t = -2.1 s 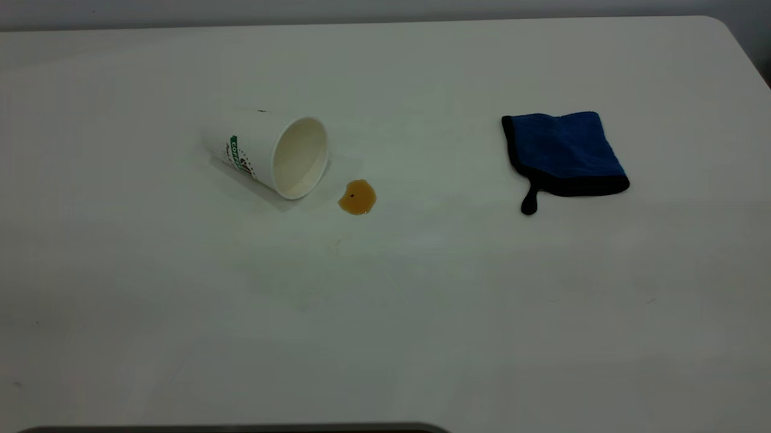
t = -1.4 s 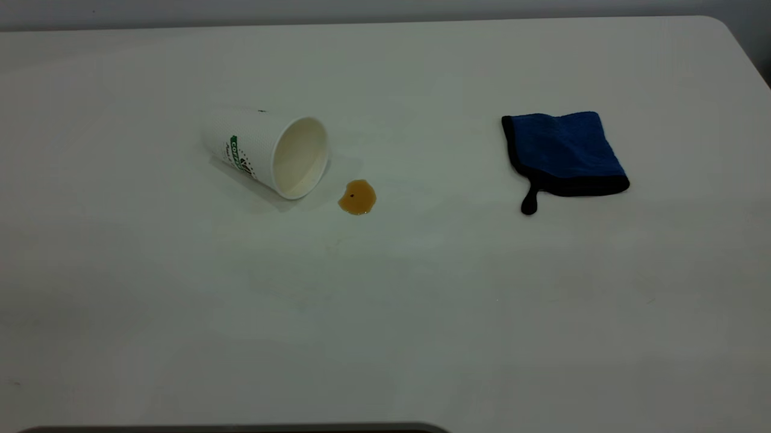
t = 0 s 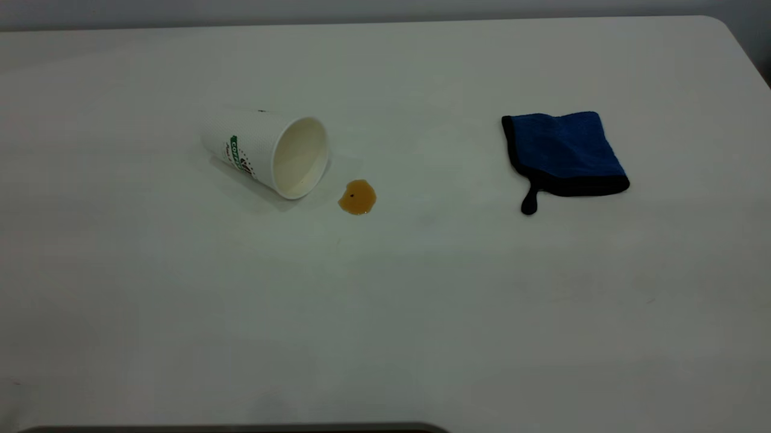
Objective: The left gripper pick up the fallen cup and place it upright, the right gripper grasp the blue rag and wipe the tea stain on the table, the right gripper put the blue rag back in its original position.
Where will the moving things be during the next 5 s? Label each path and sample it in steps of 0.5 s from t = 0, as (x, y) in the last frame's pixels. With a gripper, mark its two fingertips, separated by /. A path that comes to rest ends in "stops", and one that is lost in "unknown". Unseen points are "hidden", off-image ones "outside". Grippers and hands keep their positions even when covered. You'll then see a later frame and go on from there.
white paper cup: (270, 152) (270, 152) (270, 152) (270, 152) (270, 152) (270, 152) (270, 152) (270, 152) (253, 135) (234, 117) (181, 76)
robot's left gripper: outside outside (275, 61)/(319, 88) (316, 105)/(353, 133) (319, 119)/(356, 148) (307, 125)/(343, 156) (308, 117)/(342, 148) (294, 140)/(327, 172) (276, 146)/(307, 176) (255, 112)/(255, 112) (170, 17)/(171, 17)

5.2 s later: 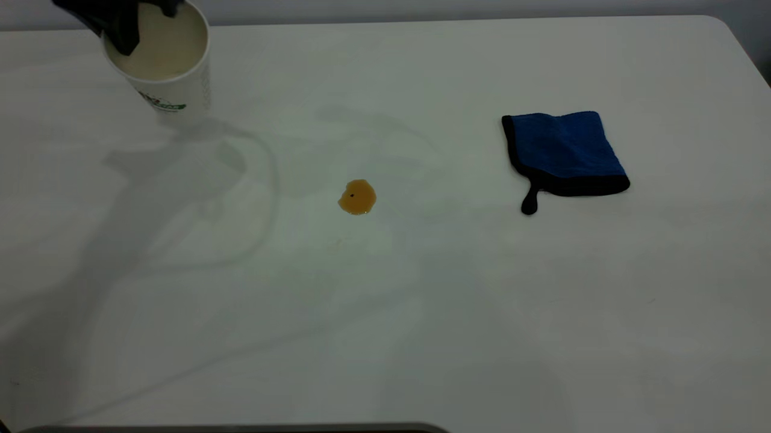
white paper cup: (163, 63) (181, 85) (199, 108) (202, 115) (199, 117) stops
robot's left gripper: (158, 26)/(158, 26) (163, 32)/(163, 32) (177, 97)/(177, 97) (163, 103)/(164, 103) (165, 103)/(177, 99) (155, 104)/(189, 93) (118, 42)/(156, 33) outside outside stops

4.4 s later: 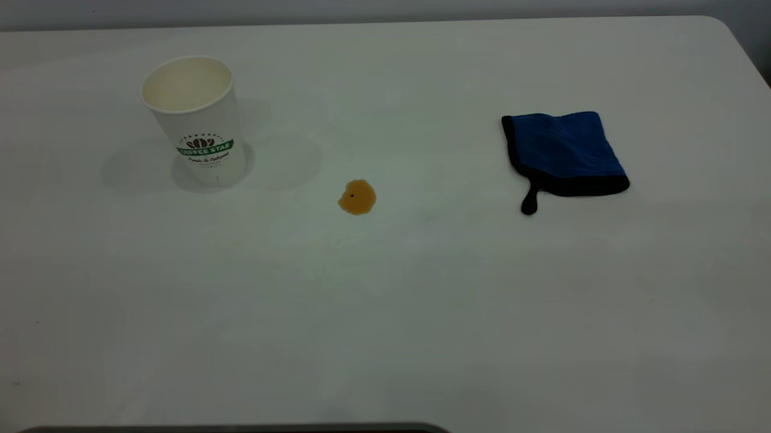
blue rag with black trim: (564, 155) (564, 155) (564, 155) (564, 155) (564, 155) (564, 155) (564, 155) (564, 155) (564, 155) (535, 159) (457, 169)
robot's right gripper: outside outside outside outside outside outside outside (615, 94)/(664, 74) (546, 136)/(582, 112) (546, 160)/(574, 139) (478, 143)/(479, 142)

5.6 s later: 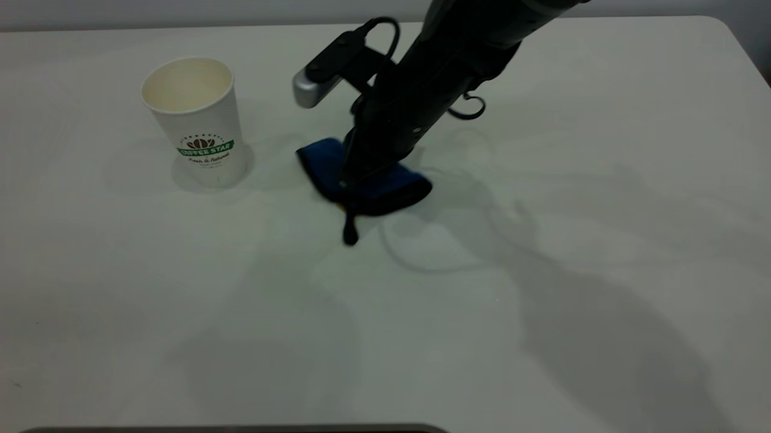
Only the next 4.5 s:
blue rag with black trim: (363, 180) (392, 232) (431, 170) (466, 177) (508, 175) (542, 159) stops
robot's right gripper: (351, 180)/(352, 179) (383, 240)/(384, 238) (425, 159)/(426, 157) (401, 232)/(402, 231) (512, 165)/(514, 164) (525, 142)/(549, 131) outside outside outside outside

